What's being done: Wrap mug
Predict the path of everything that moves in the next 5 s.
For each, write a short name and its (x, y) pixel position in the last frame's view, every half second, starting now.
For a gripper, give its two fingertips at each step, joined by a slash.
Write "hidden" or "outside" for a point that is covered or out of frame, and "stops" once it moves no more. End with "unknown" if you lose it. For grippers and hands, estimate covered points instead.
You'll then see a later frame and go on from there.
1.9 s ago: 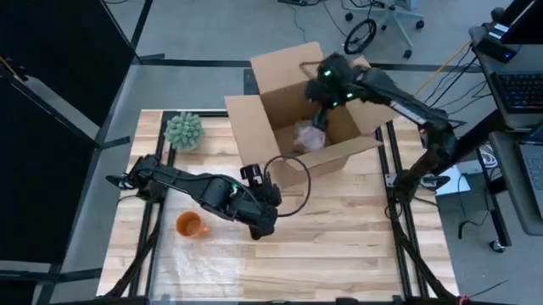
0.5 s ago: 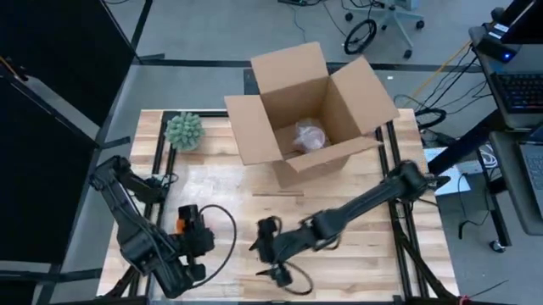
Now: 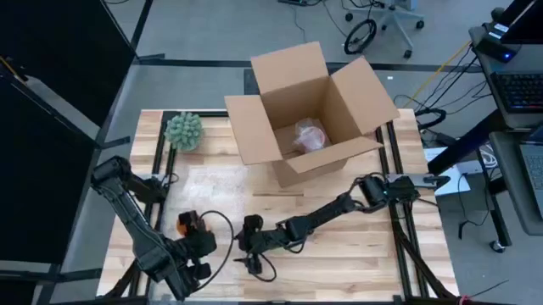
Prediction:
orange mug: (191, 225) (198, 225) (213, 225) (214, 226) (214, 226) (214, 226) (214, 226) (214, 226) hidden hidden hidden
bubble wrap sheet: (202, 232) (204, 232) (209, 232) (210, 232) (210, 232) (210, 232) (213, 228) (217, 224) (219, 219) (218, 213) (218, 207)
left gripper: (195, 229)/(204, 239) (202, 230)/(206, 235) (207, 230)/(213, 238) (215, 243)/(223, 258) (222, 278)/(234, 290) (224, 289)/(233, 297) (223, 281)/(230, 287) (222, 271)/(227, 275) (219, 256)/(223, 260) (214, 238)/(218, 242) (209, 220)/(213, 225)
right gripper: (233, 238)/(234, 260) (243, 240)/(243, 245) (252, 242)/(253, 247) (255, 251)/(257, 258) (256, 253)/(258, 263) (258, 258)/(259, 276) (259, 262)/(259, 277) (259, 266)/(260, 274) (257, 259)/(259, 268) (254, 245)/(256, 261) (250, 231)/(253, 253)

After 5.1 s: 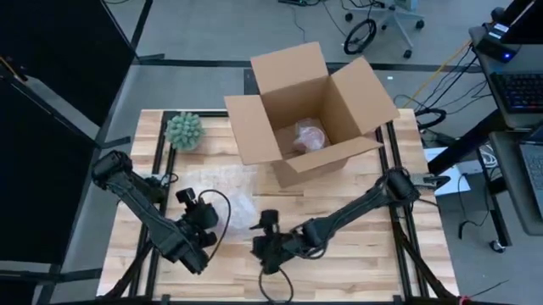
bubble wrap sheet: (218, 206) (218, 206) (219, 206) (221, 205) (221, 205) (222, 206) (223, 207) (228, 214) (235, 223) (241, 229) (243, 231)
left gripper: (208, 217)/(212, 221) (208, 217)/(213, 221) (209, 217)/(213, 221) (210, 201)/(217, 213) (210, 212)/(217, 225) (216, 199)/(223, 223) (220, 194)/(228, 222) (225, 202)/(231, 227) (234, 215)/(235, 233) (239, 223)/(237, 237) (240, 225)/(238, 238)
right gripper: (249, 228)/(252, 252) (237, 212)/(238, 236) (225, 197)/(224, 219) (229, 164)/(224, 184) (240, 161)/(236, 182) (247, 180)/(247, 199) (251, 191)/(252, 205) (258, 200)/(259, 210) (267, 212)/(268, 220) (275, 219)/(275, 225) (278, 218)/(279, 224)

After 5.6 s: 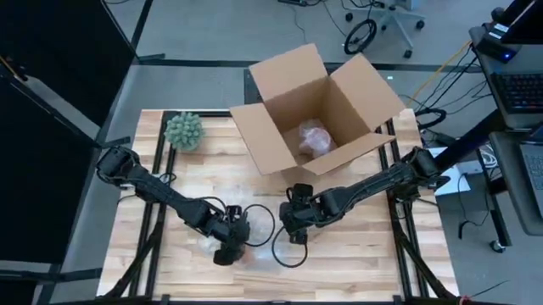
right gripper: (283, 216)/(283, 223) (277, 212)/(279, 228) (262, 220)/(262, 242) (252, 225)/(250, 249) (248, 224)/(247, 247) stops

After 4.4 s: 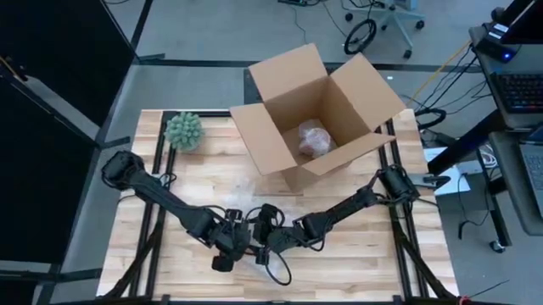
left gripper: (244, 233)/(243, 246) (243, 222)/(242, 246) stops

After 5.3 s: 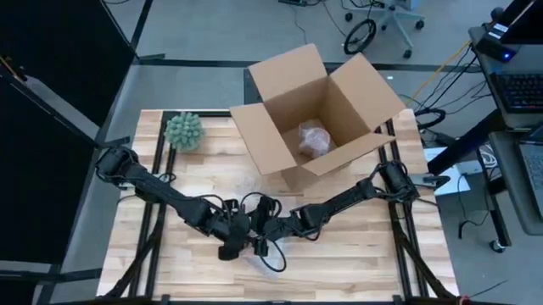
bubble wrap sheet: (253, 229) (253, 229) (253, 229) (253, 229) (253, 229) (253, 229) (253, 230) (254, 232) (256, 236) (259, 245) (259, 246)
left gripper: (244, 226)/(243, 238) (244, 224)/(243, 238) (243, 222)/(244, 237) (243, 222)/(244, 237) (242, 218)/(242, 235) (238, 209)/(240, 232) (241, 215)/(242, 234) (244, 222)/(244, 237) (246, 230)/(244, 239) (246, 236)/(243, 242) (246, 237)/(244, 243)
right gripper: (245, 213)/(245, 236) (245, 213)/(245, 236) (245, 213)/(245, 236) (245, 213)/(245, 236) (245, 213)/(245, 236) (245, 213)/(244, 236) (246, 214)/(246, 236) (249, 214)/(248, 237) (262, 215)/(262, 236) (289, 217)/(290, 233) (281, 215)/(282, 228)

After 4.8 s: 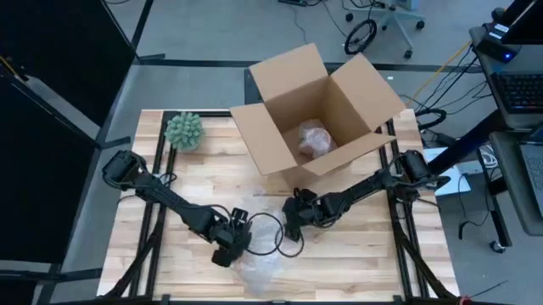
left gripper: (246, 236)/(243, 242) (247, 237)/(244, 243) (249, 237)/(246, 243) (250, 236)/(248, 242) (252, 236)/(249, 242) (254, 235)/(251, 241) (255, 233)/(253, 241) (256, 227)/(252, 241) (254, 219)/(250, 238) (252, 215)/(248, 234) (250, 213)/(246, 231)
right gripper: (283, 213)/(283, 229) (279, 219)/(281, 228) (284, 219)/(286, 225) (283, 210)/(284, 214) (275, 212)/(276, 216) (270, 214)/(271, 218) stops

